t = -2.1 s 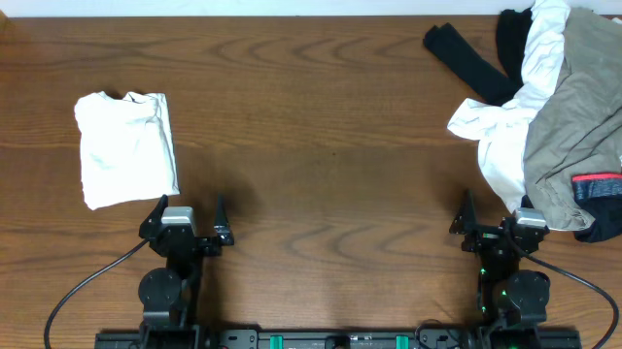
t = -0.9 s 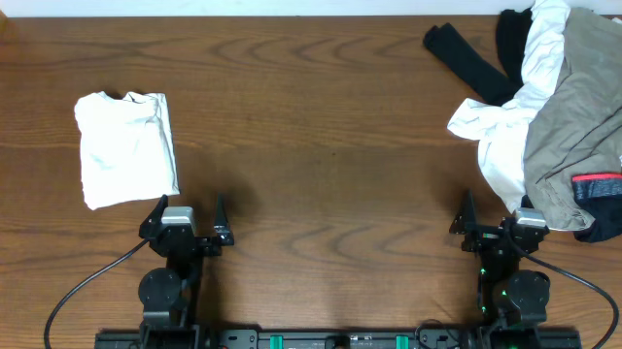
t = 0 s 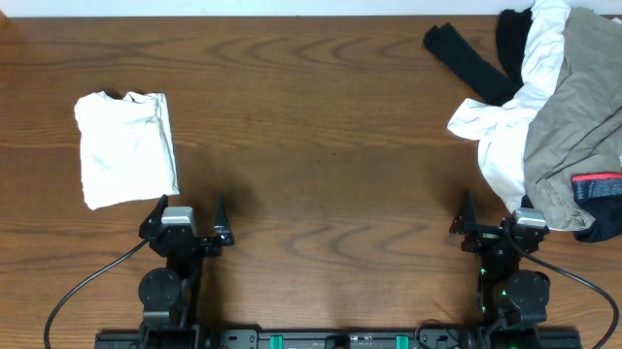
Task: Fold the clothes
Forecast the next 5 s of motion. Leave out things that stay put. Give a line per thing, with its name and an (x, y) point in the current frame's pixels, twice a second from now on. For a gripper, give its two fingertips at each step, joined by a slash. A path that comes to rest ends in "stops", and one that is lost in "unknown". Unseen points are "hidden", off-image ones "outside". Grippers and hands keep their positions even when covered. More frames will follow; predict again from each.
khaki trousers: (579, 116) (579, 116) (579, 116) (579, 116) (579, 116) (579, 116) (579, 116) (579, 116) (579, 116) (578, 101) (407, 90)
robot's left gripper: (169, 198)/(220, 198) (169, 198)/(220, 198) (174, 209)/(224, 209) (152, 187)/(210, 186) (159, 180)/(214, 177) stops
robot's right gripper: (467, 190)/(521, 196) (466, 190)/(520, 196) (465, 192)/(520, 196) (467, 168)/(524, 172) (483, 133)/(537, 142) (513, 166)/(558, 181) (527, 171)/(570, 189) (536, 171)/(573, 191) (554, 182)/(565, 189) (577, 114)/(577, 114) (379, 61)/(379, 61)

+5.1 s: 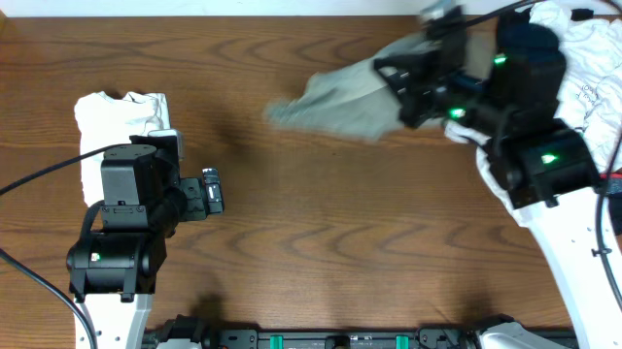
khaki trousers: (381, 89) (325, 98) (269, 107) (313, 132) (383, 161) (383, 161) (384, 161) (338, 143) (294, 136) (274, 146) (255, 155)
robot's left gripper: (164, 178)/(218, 175) (164, 178)/(218, 175) (161, 178)/(215, 175) (160, 178)/(215, 174) (165, 173)/(219, 170) (236, 154)/(274, 164) (281, 157)/(292, 163) (274, 118)/(275, 118) (229, 80)/(230, 80) (191, 68)/(193, 68) (157, 84)/(159, 84)
robot's right gripper: (364, 68)/(364, 68) (357, 48)/(357, 48) (294, 31)/(294, 31) (462, 46)/(478, 52) (481, 74)/(507, 83) (474, 100)/(503, 108) (476, 101)/(506, 109) (479, 101)/(509, 110) (476, 109)/(505, 117) (400, 109)/(432, 99) (347, 119)/(376, 106)

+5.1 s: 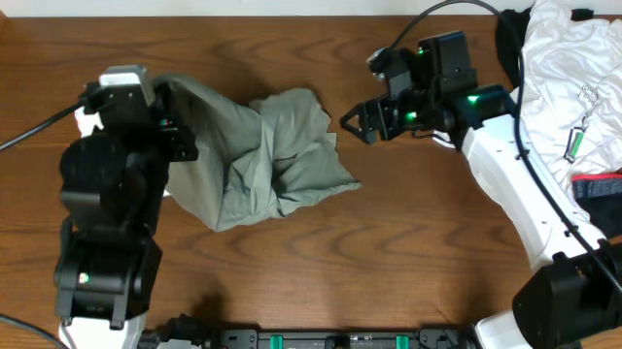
khaki trousers: (251, 157) (258, 157) (258, 158) (263, 146) (261, 158) (274, 162) (261, 188) (257, 195) stops
robot's left gripper: (162, 85)/(163, 84) (183, 86)/(184, 86) (177, 93)/(178, 93) (171, 92)/(173, 92) (175, 91)/(176, 91) (200, 109)/(202, 109) (174, 122)/(175, 122) stops
robot's right gripper: (339, 123)/(368, 109) (294, 125)/(323, 107) (274, 132)/(286, 126) (375, 122)/(376, 122) (392, 113)/(422, 119) (345, 98)/(384, 94) (315, 101)/(347, 89) (307, 128)/(336, 123) (291, 141)/(316, 137) (281, 160)/(295, 157) (334, 107)/(337, 107)

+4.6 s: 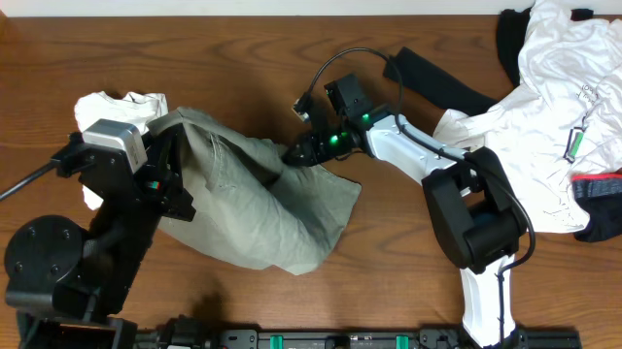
khaki trousers: (254, 198) (254, 198) (254, 198) (254, 198) (258, 193) (278, 174) (280, 162) (281, 166) (293, 187) (295, 200) (295, 201)
robot's left gripper: (175, 121)/(176, 122) (175, 121)/(177, 121) (176, 122)/(177, 122) (176, 122)/(177, 123) (176, 122)/(178, 122) (180, 63)/(181, 63) (179, 57)/(181, 57) (219, 83)/(221, 83) (234, 147)/(235, 148) (241, 160)/(242, 161) (242, 157)/(243, 158)
robot's right gripper: (286, 158)/(289, 157) (338, 107)/(352, 106) (347, 189)/(376, 187) (335, 205)/(360, 205) (364, 182)/(364, 182) (439, 186)/(439, 186) (452, 213)/(476, 217) (414, 129)/(441, 133) (344, 117)/(369, 112) (321, 135)/(345, 128) (326, 102)/(345, 110)

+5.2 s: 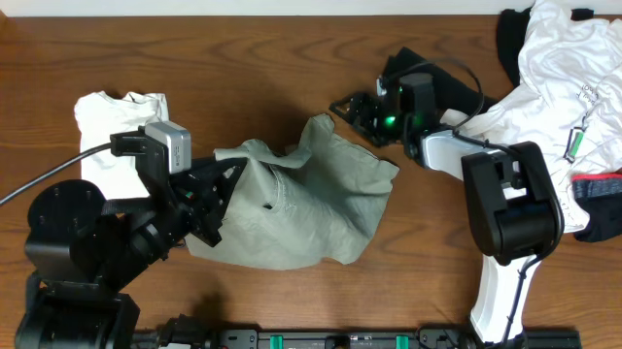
khaki trousers: (294, 202) (294, 202) (300, 209) (298, 219) (297, 220) (289, 223) (289, 224) (297, 236) stops
robot's left gripper: (242, 157)/(244, 157) (244, 158)/(245, 158) (243, 165)/(245, 166) (246, 162)/(247, 163) (246, 162)/(247, 163) (244, 155)/(245, 155) (234, 151)/(235, 151) (195, 194)/(197, 194) (190, 216)/(191, 216) stops
robot's right gripper: (331, 108)/(349, 126) (315, 114)/(335, 134) (317, 110)/(332, 126) (313, 127)/(331, 146) (311, 138)/(326, 153) (305, 141)/(305, 141) (338, 123)/(338, 124) (340, 153)/(346, 155) (318, 145)/(338, 136) (310, 146)/(330, 139) (298, 156)/(317, 149)

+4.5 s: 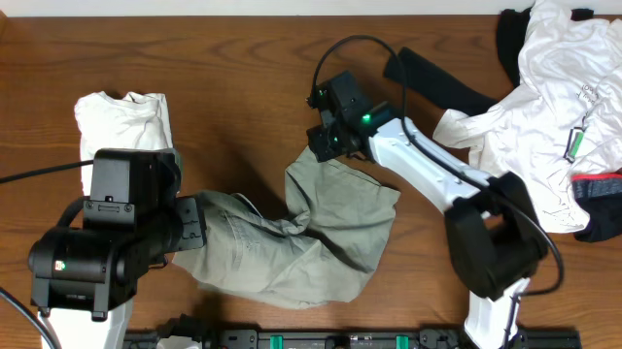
khaki trousers: (295, 238) (295, 238) (295, 238) (293, 224) (286, 189) (283, 151) (289, 118) (308, 94) (327, 70) (356, 65) (359, 126)
robot's left gripper: (191, 215)/(192, 215) (191, 213)/(192, 213) (191, 213)/(192, 213) (191, 213)/(192, 212) (188, 154)/(190, 154) (139, 97)/(140, 97) (88, 105)/(90, 104) (92, 118)/(94, 118) outside outside (222, 131)/(224, 130)
robot's right gripper: (310, 146)/(330, 139) (298, 156)/(317, 149) (300, 156)/(319, 149) (310, 151)/(310, 151) (345, 105)/(345, 105) (475, 53)/(475, 53) (534, 62)/(534, 62) (538, 53)/(538, 53) (470, 18)/(470, 18) outside (544, 100)/(544, 100)

